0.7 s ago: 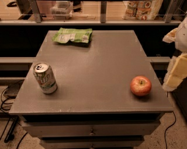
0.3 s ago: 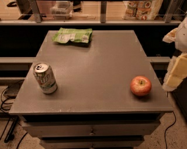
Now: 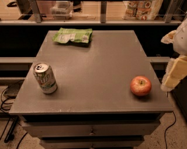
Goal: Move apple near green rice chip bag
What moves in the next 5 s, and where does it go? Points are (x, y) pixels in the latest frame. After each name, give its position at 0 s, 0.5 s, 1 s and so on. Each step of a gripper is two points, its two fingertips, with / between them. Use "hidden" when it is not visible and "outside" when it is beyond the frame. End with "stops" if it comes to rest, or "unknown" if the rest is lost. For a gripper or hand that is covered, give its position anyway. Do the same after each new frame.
red apple: (141, 86) (141, 86) (141, 86) (141, 86) (141, 85) (140, 74) (139, 62) (136, 52) (128, 49) (117, 44) (106, 40)
robot gripper with yellow padded fingers: (165, 89)/(162, 41) (159, 93)/(157, 49) (152, 97)/(151, 58) (144, 101)/(143, 68) (140, 96)/(138, 76) (139, 85)/(138, 65) (138, 73)/(138, 52) (135, 63)/(134, 43) (125, 60)/(127, 41) (114, 54)/(117, 38) (102, 48)/(105, 34)

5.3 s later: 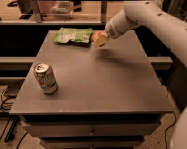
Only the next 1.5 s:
red apple: (99, 38) (93, 40) (97, 42) (101, 45)
robot gripper with yellow padded fingers: (95, 46)/(98, 33) (89, 46)/(93, 34) (85, 47)/(93, 33) (84, 49)/(94, 33)

